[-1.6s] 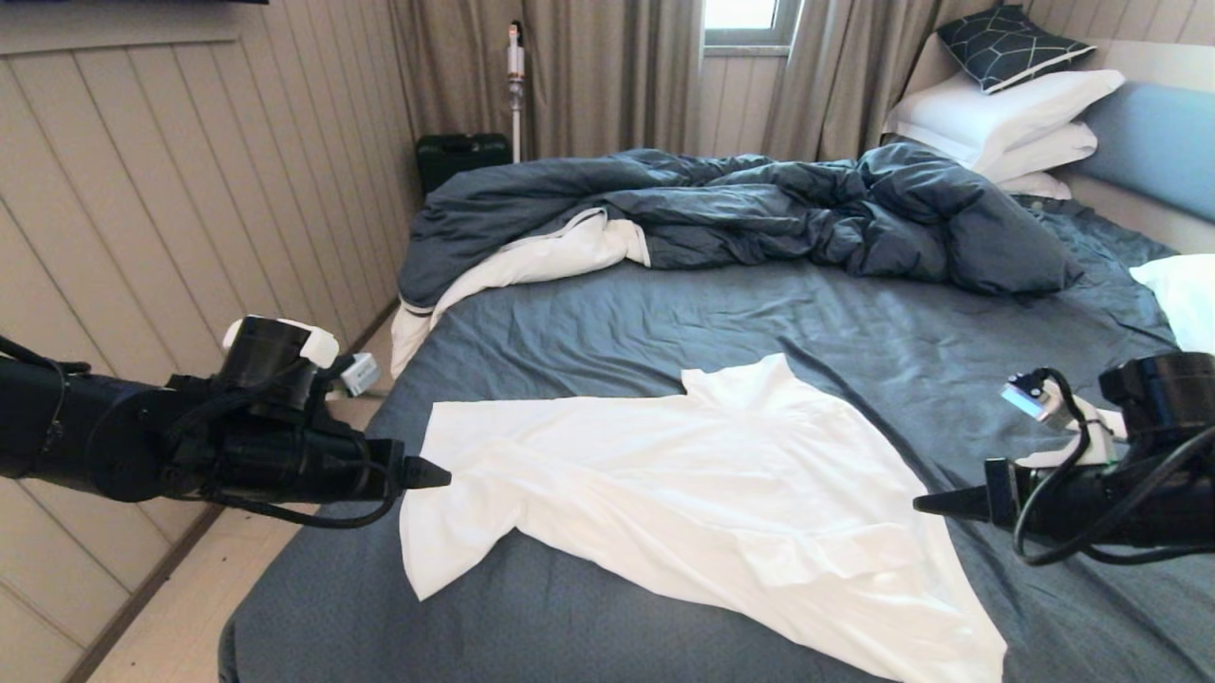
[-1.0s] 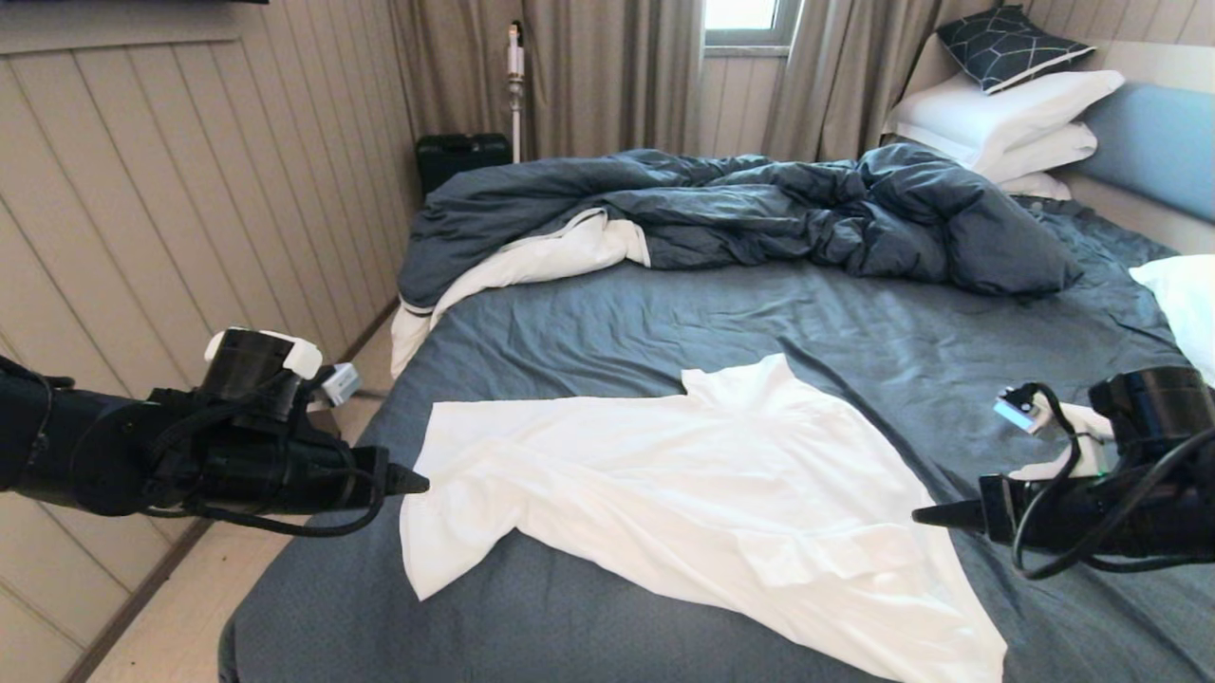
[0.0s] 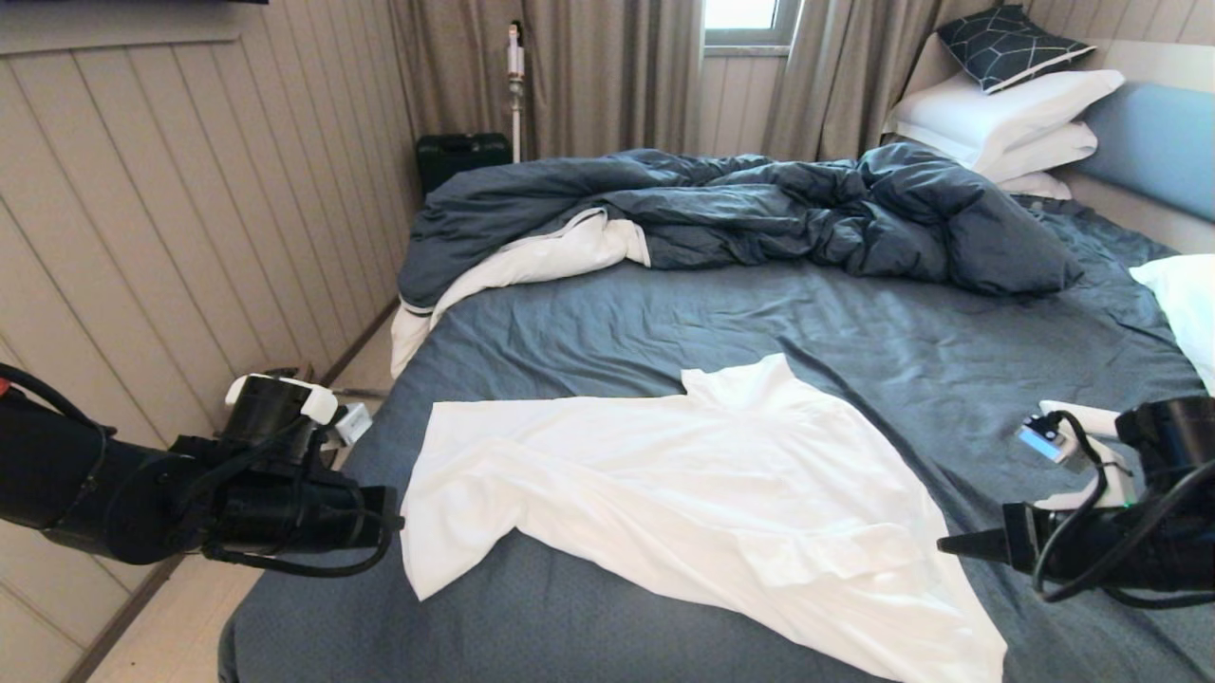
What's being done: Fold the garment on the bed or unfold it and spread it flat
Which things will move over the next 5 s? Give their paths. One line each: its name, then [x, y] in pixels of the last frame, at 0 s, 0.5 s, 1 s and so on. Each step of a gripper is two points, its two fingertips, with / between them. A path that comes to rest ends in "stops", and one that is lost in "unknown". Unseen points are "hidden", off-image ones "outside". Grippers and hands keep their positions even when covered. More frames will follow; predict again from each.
robot's left gripper: [394, 526]/[399, 526] [370, 538]/[421, 534] [363, 539]/[432, 535] [361, 540]/[437, 535] [361, 541]/[440, 536] [362, 544]/[441, 539] [371, 544]/[449, 540] [415, 553]/[488, 539] [384, 525]/[455, 503] [388, 533]/[457, 513] [384, 540]/[454, 523]
robot's right gripper: [938, 549]/[940, 550] [974, 598]/[1016, 605] [953, 618]/[1012, 624] [920, 629]/[982, 632] [929, 634]/[962, 634] [965, 620]/[968, 620] [1004, 600]/[1007, 601] [999, 590]/[1003, 591] [1002, 585]/[1005, 586] [1007, 586]/[1011, 587] [1014, 585]/[1018, 586]

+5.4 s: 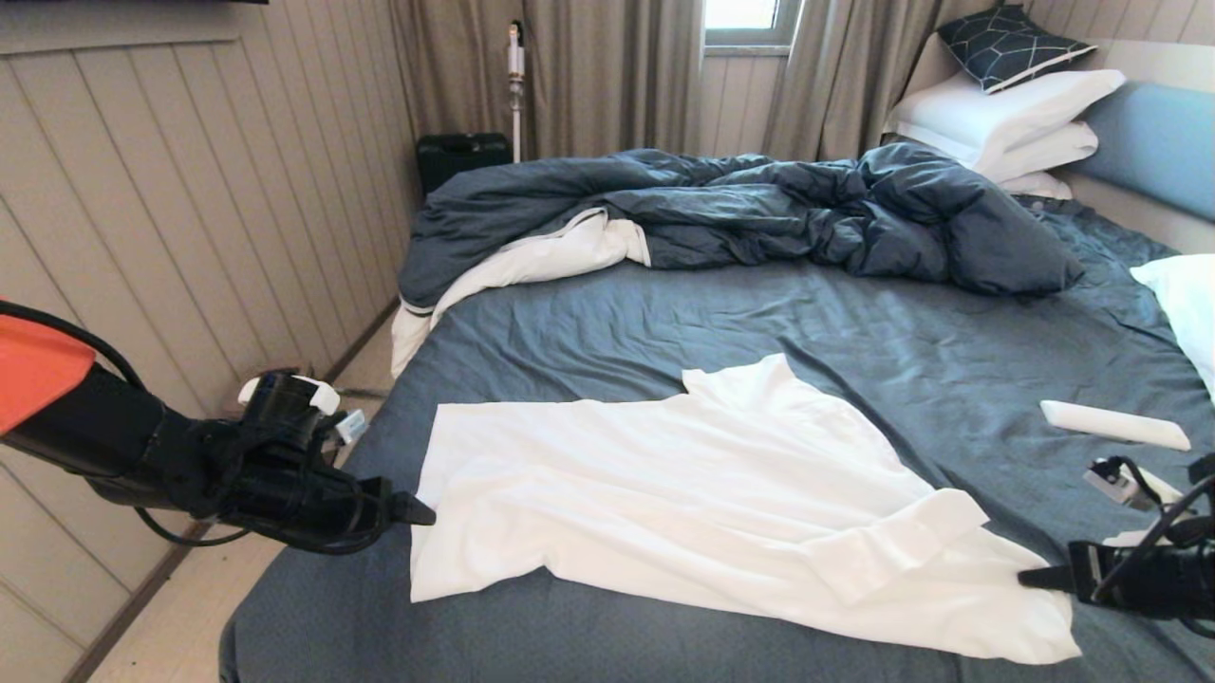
robot's left gripper: [361, 537]/[435, 522] [396, 552]/[469, 541] [421, 548]/[457, 543] [455, 537]/[456, 537] [415, 564]/[417, 564] [421, 552]/[423, 552] [405, 564]/[439, 560] [383, 515]/[441, 507] [381, 401]/[428, 388] [404, 362]/[405, 361] [390, 375]/[392, 374]
robot's right gripper: [1020, 585]/[1023, 586] [1026, 583]/[1029, 583] [1028, 580]/[1032, 581] [1028, 580]/[1031, 581] [1033, 581]/[1036, 582] [1032, 576]/[1035, 577] [1013, 577]/[1049, 584] [1041, 535]/[1101, 550] [1005, 418]/[1050, 435] [930, 393]/[932, 394] [910, 400]/[912, 401]

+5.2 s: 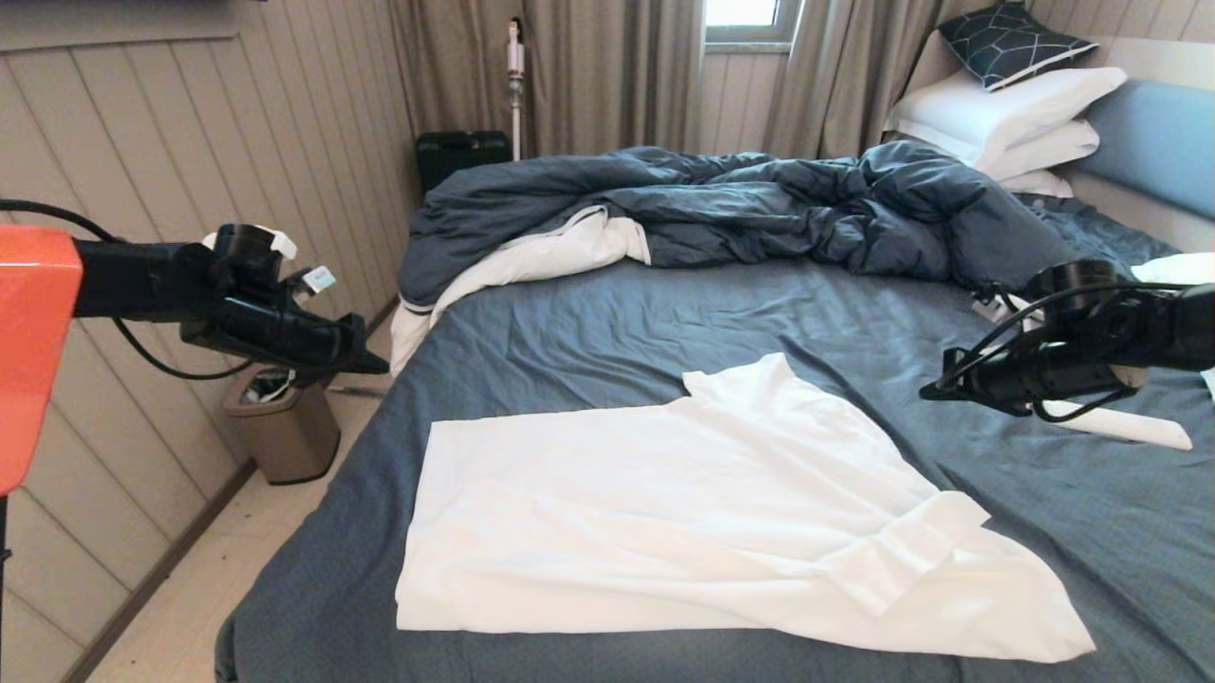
robot's left gripper: [383, 372]/[384, 372] [351, 354]/[352, 354] [350, 343]/[351, 342] [383, 342]/[384, 341] [385, 358]/[386, 357] [397, 367]/[398, 367] [405, 410]/[421, 403] [402, 422]/[434, 409] [413, 425]/[450, 413] [423, 432]/[459, 416] [430, 434]/[463, 414]
robot's right gripper: [916, 395]/[918, 395] [951, 349]/[953, 349] [946, 344]/[949, 343] [901, 362]/[903, 362] [877, 378]/[878, 379] stops

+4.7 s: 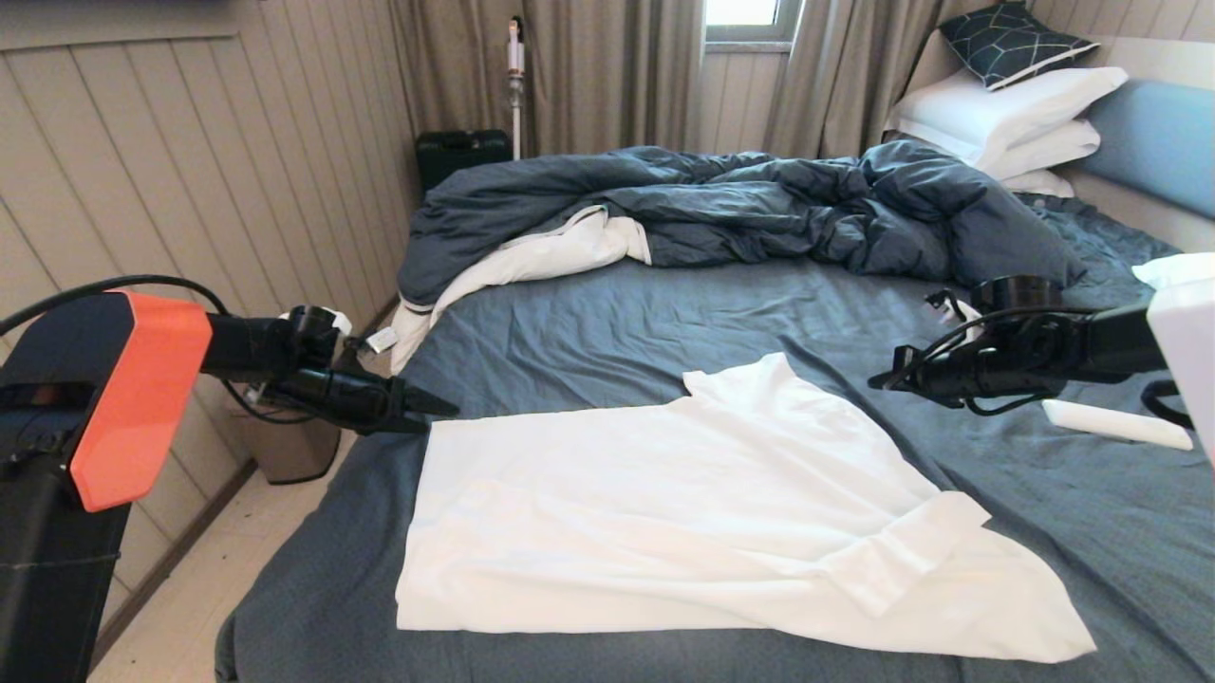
robot's left gripper: [426, 432]/[461, 415] [430, 434]/[463, 414] [434, 433]/[464, 412] [444, 434]/[447, 433] [422, 433]/[422, 432] [433, 422]/[434, 421] [473, 411]/[474, 411] [440, 412]/[440, 411] [423, 422]/[441, 415] [426, 436]/[458, 425] [433, 440]/[463, 430]
robot's right gripper: [869, 383]/[871, 383] [871, 382]/[872, 382] [873, 381]/[875, 382] [879, 379]/[881, 379] [885, 379]/[887, 380] [881, 382]/[882, 383] [889, 379]/[890, 380] [902, 372]/[903, 373] stops

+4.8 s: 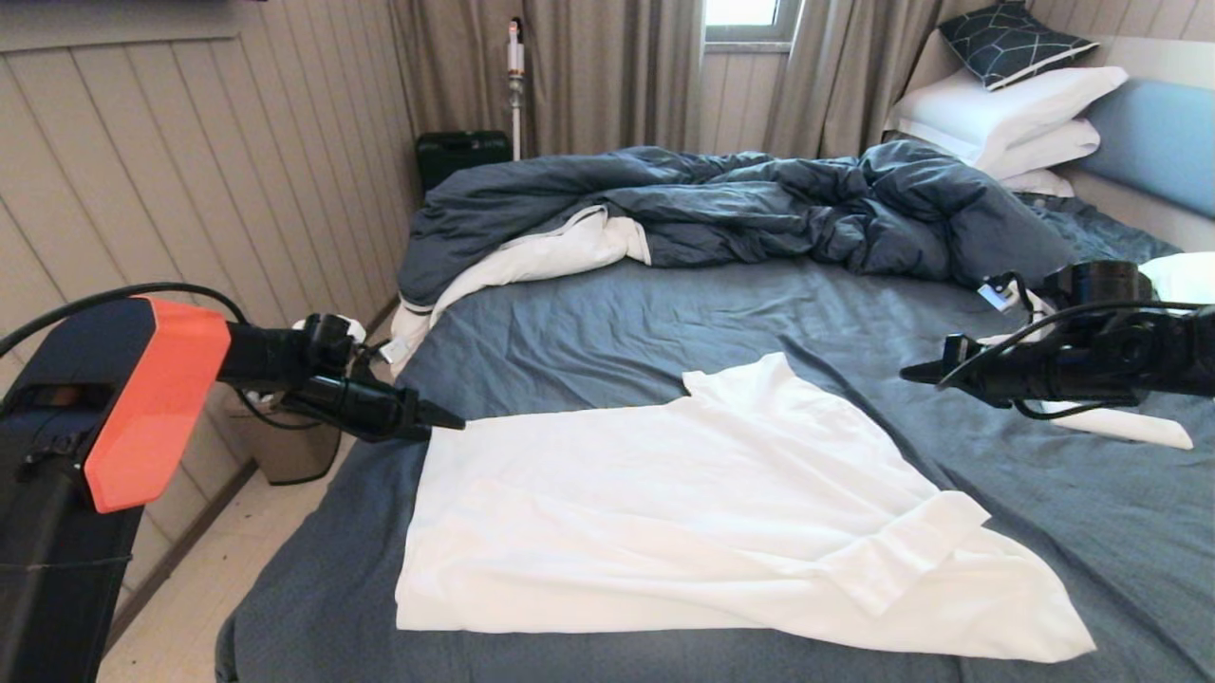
robot's left gripper: [430, 440]/[465, 428] [445, 439]/[459, 434] [446, 433]/[447, 433] stops
robot's right gripper: [900, 374]/[902, 375] [901, 374]/[902, 375] [900, 375]/[902, 375] [887, 354]/[888, 354] [855, 366]/[856, 367] [830, 382]/[833, 384] [817, 380]/[846, 394] [804, 381]/[842, 398] [788, 380]/[831, 397] [796, 386]/[820, 395] [809, 389]/[810, 390]

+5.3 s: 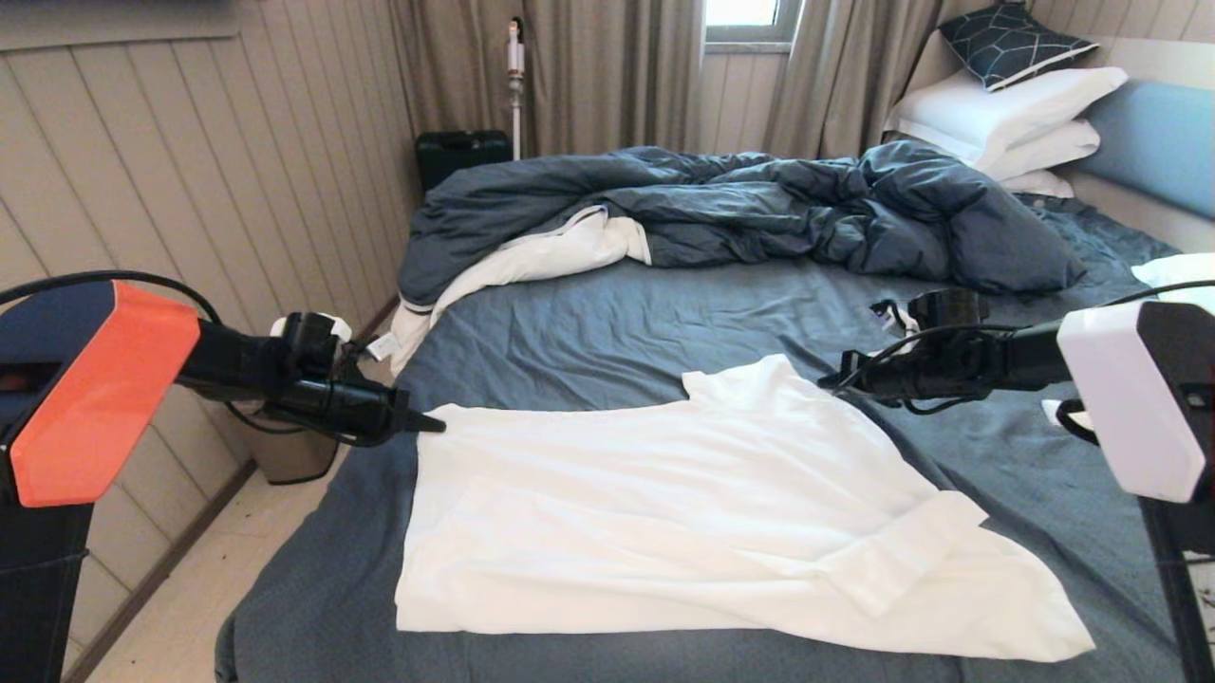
robot's right gripper: [820, 383]/[821, 384] [820, 385]/[821, 385] [811, 381]/[836, 389] [779, 384]/[819, 395] [782, 386]/[828, 400] [789, 380]/[826, 401] [789, 390]/[823, 408] [806, 399]/[808, 400] [818, 393]/[819, 394] [838, 387]/[840, 387] [848, 408]/[849, 409]

